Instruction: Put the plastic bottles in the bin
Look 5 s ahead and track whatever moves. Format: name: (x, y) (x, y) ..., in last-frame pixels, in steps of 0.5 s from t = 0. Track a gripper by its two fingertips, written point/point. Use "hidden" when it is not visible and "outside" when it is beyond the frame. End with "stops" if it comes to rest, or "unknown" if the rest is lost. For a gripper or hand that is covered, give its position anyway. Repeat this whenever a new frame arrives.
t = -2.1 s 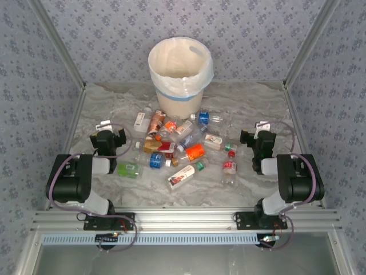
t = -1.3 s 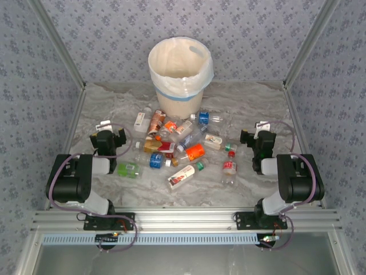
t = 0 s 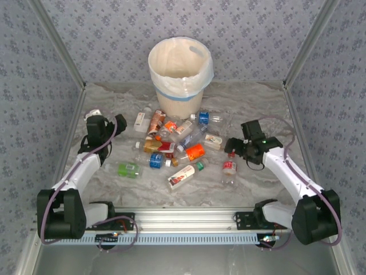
clear bottle with red cap and label: (229, 168) (229, 168) (230, 168) (225, 132) (209, 89) (193, 58) hidden hidden hidden hidden hidden
bottle with green label: (125, 170) (125, 170) (125, 170) (125, 170) (125, 170) (125, 170) (125, 170) (125, 170) (125, 169) (125, 168) (123, 160)
robot's left gripper: (102, 128)/(119, 118) (107, 130)/(124, 120) (109, 128)/(125, 119) (107, 132)/(123, 121) (104, 145)/(120, 131) (102, 162)/(117, 146) (104, 173)/(117, 154) (113, 178)/(121, 158) (120, 178)/(124, 158) (122, 175)/(126, 163) (120, 168)/(126, 159)
robot's right gripper: (230, 148)/(249, 156) (223, 162)/(240, 168) (227, 164)/(239, 167) (223, 135)/(235, 138) (195, 54)/(208, 53) (186, 55)/(198, 54) (182, 64)/(199, 60) (195, 78)/(218, 73) (216, 101)/(239, 99) (222, 102)/(245, 102) (223, 103)/(246, 103)

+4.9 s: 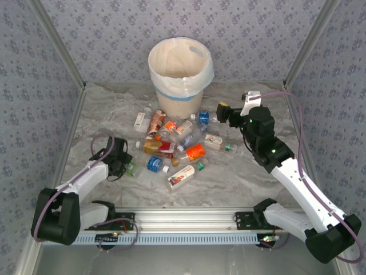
bottle with green label: (125, 165) (113, 139) (121, 76) (149, 45) (165, 61) hidden hidden hidden hidden hidden hidden
robot's left gripper: (121, 169)/(126, 159) (112, 142)/(120, 134) (116, 75)/(126, 71) (146, 40)/(155, 37) (169, 51)/(178, 50) (165, 66)/(183, 64) (170, 56)/(187, 53) (171, 69)/(189, 71) (141, 78)/(162, 77) (116, 103)/(136, 94) (109, 115)/(127, 103)
robot's right gripper: (222, 103)/(246, 103) (225, 102)/(248, 105) (236, 116)/(256, 125) (237, 115)/(257, 125) (239, 118)/(259, 128) (235, 128)/(255, 136) (221, 146)/(241, 145) (215, 147)/(232, 138) (210, 148)/(222, 137) (213, 148)/(221, 140) (215, 140)/(224, 133)

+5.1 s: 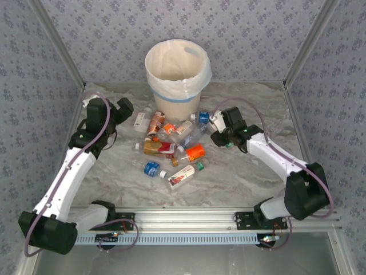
green-capped bottle with short white label: (219, 135) (206, 81) (195, 61) (188, 62) hidden hidden hidden hidden hidden hidden hidden
clear bottle with blue label: (147, 167) (147, 167) (147, 167) (147, 167) (147, 167) (147, 168) (147, 172) (139, 151) (130, 129) (132, 100) (149, 60)
robot's left gripper: (109, 116)/(126, 103) (110, 122)/(127, 110) (109, 124)/(128, 113) (106, 128)/(124, 117) (114, 148)/(130, 135) (129, 174)/(144, 159) (138, 180)/(152, 165) (141, 172)/(149, 163) (126, 147)/(136, 140) (125, 83)/(136, 78) (143, 56)/(154, 53)
robot's right gripper: (215, 136)/(224, 130) (197, 89)/(208, 82) (179, 47)/(191, 43) (181, 61)/(195, 57) (183, 70)/(202, 63) (201, 98)/(223, 93) (205, 101)/(227, 98) (207, 100)/(229, 98) (219, 101)/(242, 104) (227, 102)/(249, 107) (238, 107)/(260, 113)

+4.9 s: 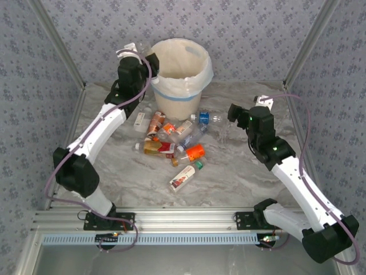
clear bottle with blue label: (149, 62) (150, 51) (164, 62) hidden hidden hidden hidden hidden hidden hidden hidden
clear bottle with blue label: (209, 118) (209, 118) (209, 118) (209, 118) (209, 118) (209, 118) (209, 118) (211, 118) (215, 119) (219, 118) (225, 106)
robot's left gripper: (141, 59)/(152, 55) (143, 46)/(155, 42) (157, 57)/(168, 55) (151, 67)/(170, 66) (154, 73)/(174, 72) (147, 77)/(166, 73) (120, 99)/(140, 90) (101, 121)/(118, 108) (103, 124)/(120, 111) (109, 123)/(125, 110) (109, 124)/(125, 111)
robot's right gripper: (236, 106)/(259, 112) (241, 108)/(263, 116) (242, 112)/(265, 119) (247, 117)/(267, 128) (231, 128)/(252, 131) (221, 124)/(238, 116) (217, 117)/(227, 105) (212, 123)/(218, 110) (214, 126)/(218, 118) (222, 124)/(228, 116) (225, 117)/(234, 111)

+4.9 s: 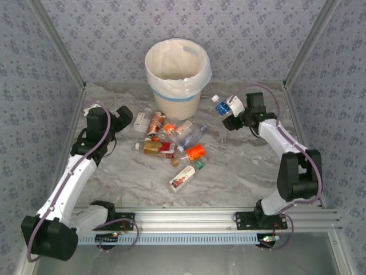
clear bottle with blue label: (226, 111) (216, 73) (188, 48) hidden hidden hidden hidden hidden hidden hidden hidden
robot's left gripper: (109, 124)/(126, 111) (112, 125)/(127, 112) (111, 126)/(127, 113) (109, 129)/(125, 116) (115, 131)/(129, 118) (117, 134)/(131, 120) (119, 143)/(131, 127) (134, 155)/(145, 139) (144, 156)/(152, 137) (153, 159)/(160, 143) (155, 151)/(162, 141)
robot's right gripper: (225, 120)/(234, 114) (215, 85)/(226, 78) (186, 59)/(197, 53) (182, 62)/(198, 56) (183, 64)/(201, 57) (191, 70)/(212, 63) (212, 82)/(236, 81) (231, 107)/(252, 114) (238, 107)/(258, 116) stops

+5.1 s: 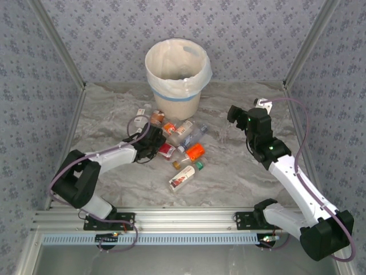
amber bottle with red label: (157, 144) (149, 131) (136, 101) (123, 54) (139, 37) (155, 25) (164, 44) (175, 71) (183, 74) stops
robot's left gripper: (154, 150)/(161, 140) (142, 135)/(152, 127) (126, 102)/(139, 97) (114, 55)/(129, 49) (132, 36)/(145, 31) (148, 26)/(159, 21) (157, 42)/(169, 34) (158, 45)/(174, 35) (149, 42)/(162, 29) (147, 49)/(162, 37) (137, 74)/(152, 63)
robot's right gripper: (236, 108)/(257, 115) (235, 107)/(256, 114) (237, 107)/(258, 115) (236, 107)/(256, 115) (233, 108)/(254, 115) (231, 107)/(253, 114) (232, 108)/(253, 114) (226, 111)/(247, 114) (198, 144)/(213, 130) (185, 175)/(185, 154) (181, 183)/(175, 165)

